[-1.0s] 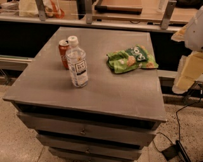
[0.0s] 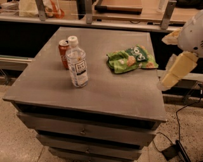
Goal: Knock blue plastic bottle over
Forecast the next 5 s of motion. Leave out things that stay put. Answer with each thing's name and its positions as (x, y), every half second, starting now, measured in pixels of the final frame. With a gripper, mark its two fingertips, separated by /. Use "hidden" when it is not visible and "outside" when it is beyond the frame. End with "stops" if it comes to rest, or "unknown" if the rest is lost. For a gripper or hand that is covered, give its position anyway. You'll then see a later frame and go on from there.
clear plastic bottle with white cap: (77, 64) (77, 64) (77, 64) (77, 64) (77, 64) (77, 64) (77, 64) (77, 64) (77, 61) (84, 55) (92, 49)
robot gripper with yellow fingers: (163, 40)/(161, 88) (143, 42)/(137, 86) (133, 41)/(124, 83) (127, 42)/(114, 83) (116, 42)/(100, 81) (104, 44)/(85, 81) (95, 46)/(75, 81) (84, 48)/(69, 72) (79, 49)/(67, 64) (83, 42)/(75, 61) (88, 35)/(84, 58)

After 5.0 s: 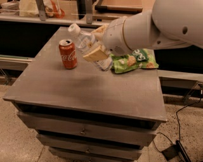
clear plastic bottle with white cap: (92, 49) (90, 52) (89, 56) (89, 61) (89, 69) (88, 73) (87, 76) (84, 79) (82, 81) (85, 82) (85, 82)
robot gripper with yellow fingers: (88, 35)/(84, 58) (84, 41)/(87, 63) (80, 47)/(90, 68) (77, 54)/(92, 73) (76, 63)/(94, 80) (76, 68)/(94, 85) (74, 70)/(95, 89) (71, 69)/(97, 93) (68, 69)/(99, 97) (63, 64)/(104, 100) (69, 57)/(104, 97)

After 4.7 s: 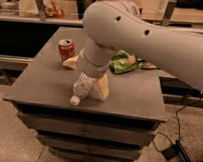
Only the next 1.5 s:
robot gripper with yellow fingers: (63, 64)/(103, 100) (73, 53)/(105, 96) (95, 39)/(111, 89) (113, 29)/(116, 83)

